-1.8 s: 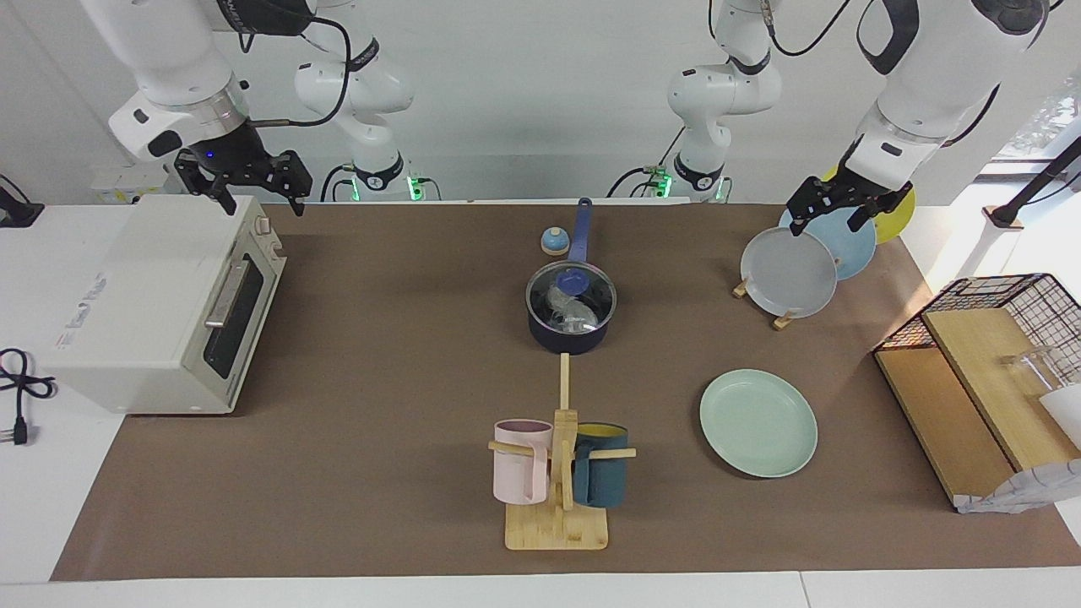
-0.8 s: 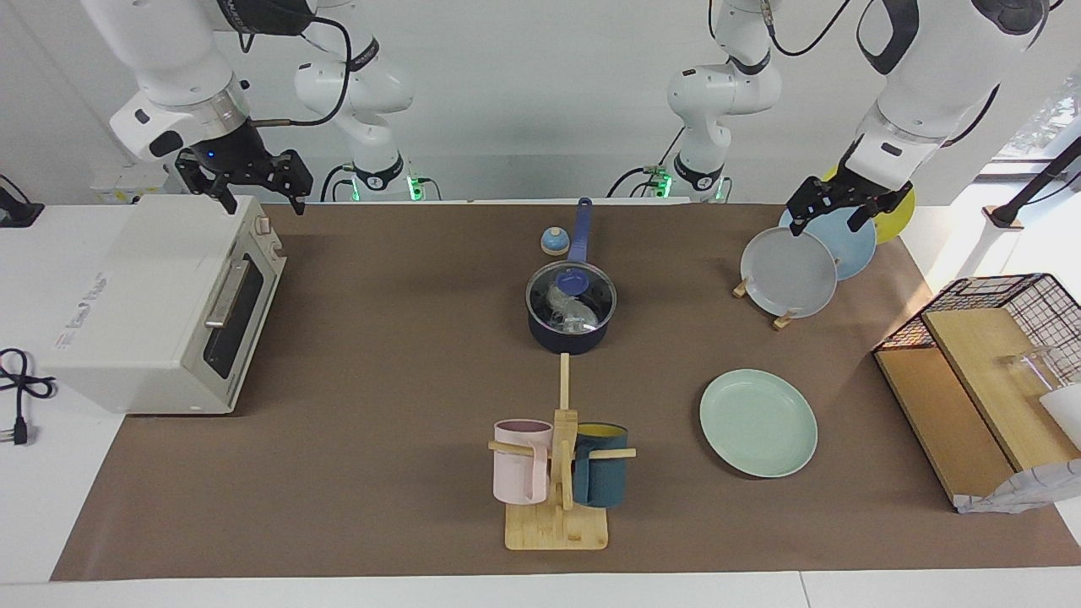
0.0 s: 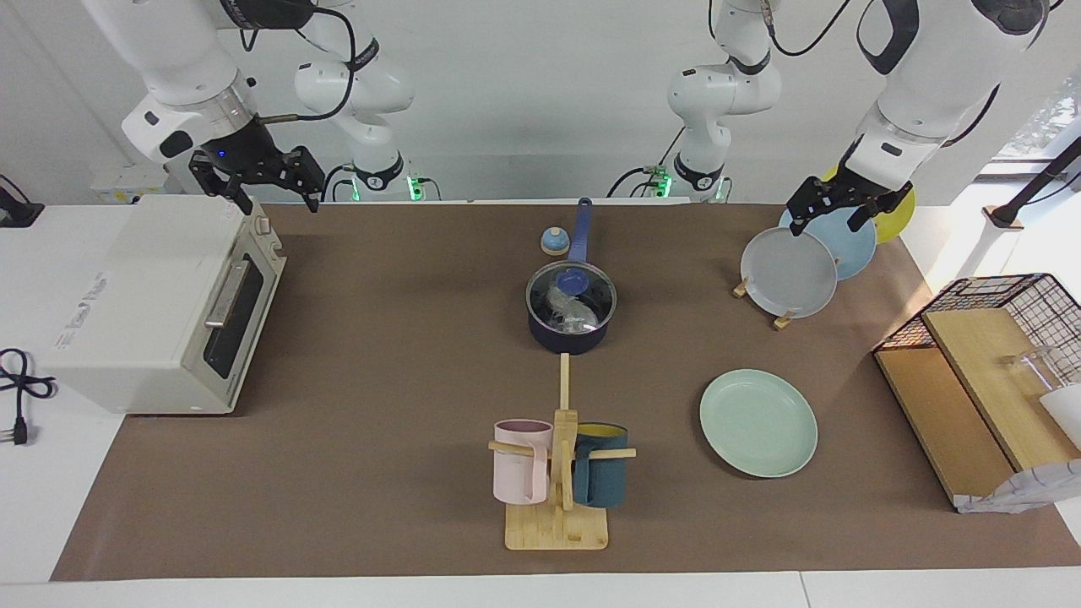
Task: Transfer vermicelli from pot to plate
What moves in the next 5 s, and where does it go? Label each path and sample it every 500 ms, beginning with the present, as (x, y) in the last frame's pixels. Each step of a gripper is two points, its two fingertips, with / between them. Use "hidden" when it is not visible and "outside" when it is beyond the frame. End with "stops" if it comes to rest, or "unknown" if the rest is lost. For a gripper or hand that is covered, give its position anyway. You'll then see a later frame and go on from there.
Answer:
glass lid with blue knob: (571, 297) (571, 297) (571, 297) (571, 297) (571, 297) (571, 297) (571, 297) (571, 297) (563, 298) (547, 302) (463, 341)
robot's left gripper: (799, 231)/(853, 226) (799, 231)/(853, 226) (799, 231)/(853, 226) (799, 231)/(853, 226) (799, 231)/(853, 226) (799, 231)/(853, 226) (799, 231)/(853, 226) (797, 231)/(851, 226) (797, 231)/(851, 226) (796, 231)/(850, 226) (717, 238)/(771, 233)
robot's right gripper: (253, 211)/(314, 209) (337, 209)/(398, 205) (456, 224)/(513, 224) (546, 264)/(598, 263) (554, 283)/(603, 283) (551, 291)/(598, 291) (555, 286)/(600, 285) (556, 285)/(594, 284) (557, 285)/(589, 285) (531, 285)/(565, 283) (442, 323)/(479, 320)

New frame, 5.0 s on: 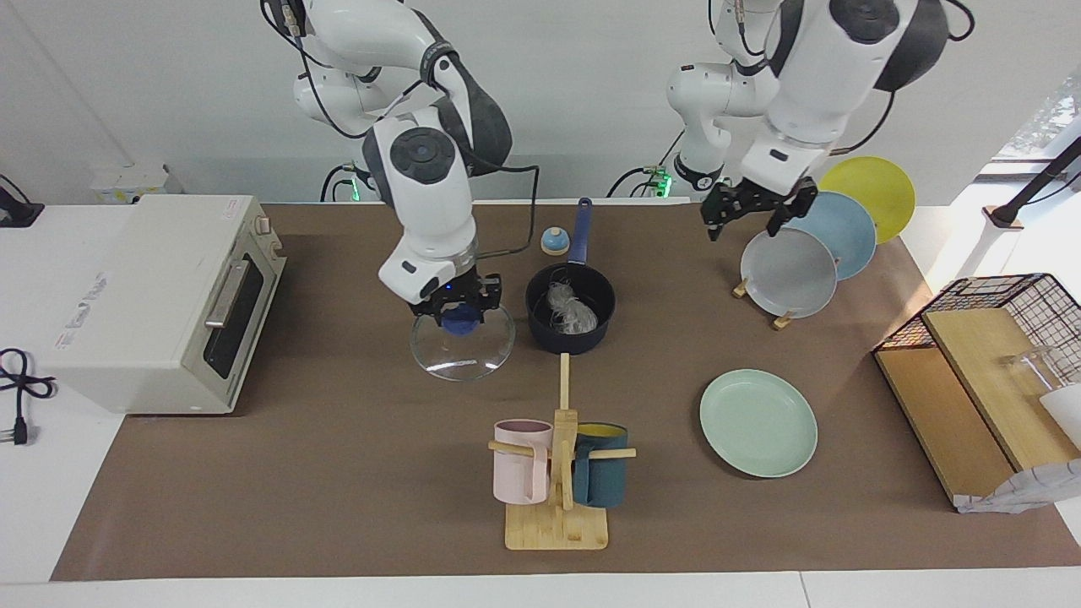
glass lid with blue knob: (463, 341) (368, 368) (353, 377) stops
white vermicelli bundle: (573, 311) (573, 311) (573, 311) (573, 311) (573, 311) (574, 313) (589, 309) (644, 294) (732, 328) (782, 391) (774, 421)
robot's left gripper: (717, 238)/(771, 233) (576, 270)/(622, 263) (550, 291)/(593, 284) (541, 301)/(583, 294) (542, 307)/(584, 301) (555, 312)/(573, 310) (579, 309)/(590, 307) (634, 267)/(646, 266) (743, 302)/(755, 302) (780, 375)/(792, 375) (769, 405)/(781, 405)
robot's right gripper: (442, 323)/(479, 320) (344, 354)/(381, 349) (328, 365)/(363, 360) (329, 364)/(362, 358) (329, 362)/(365, 356) (314, 354)/(364, 346) (287, 316)/(343, 308) (257, 253)/(319, 246) (248, 228)/(311, 222) (246, 224)/(310, 219) (246, 216)/(310, 211)

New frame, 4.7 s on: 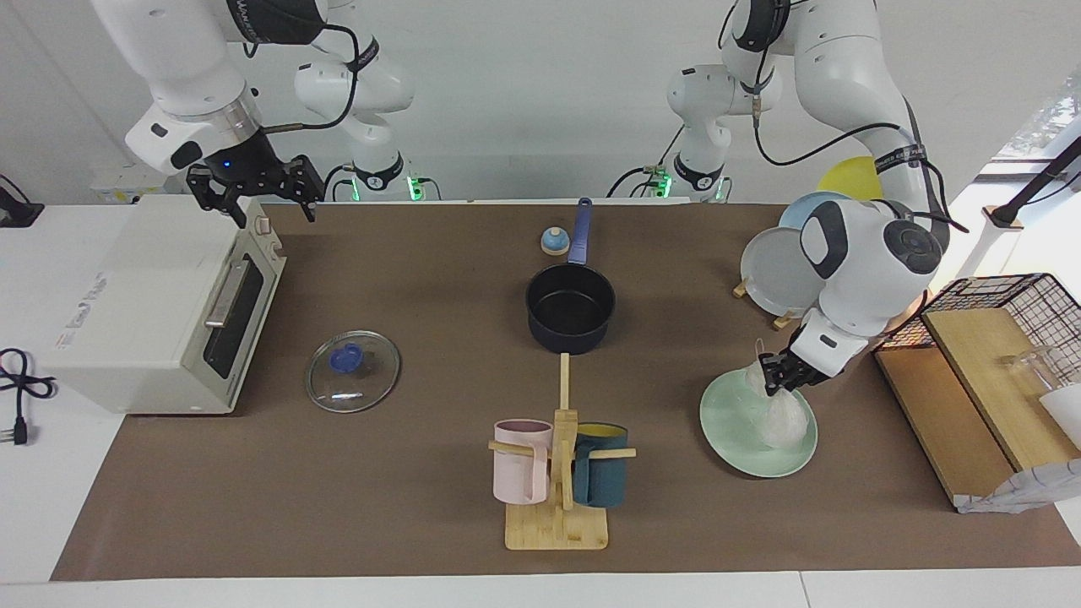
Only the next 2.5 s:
robot's left gripper: (774, 393)/(785, 393) (768, 409)/(780, 410) (758, 394)/(807, 397) (781, 314)/(838, 315) (778, 255)/(834, 255) (760, 245)/(817, 244)

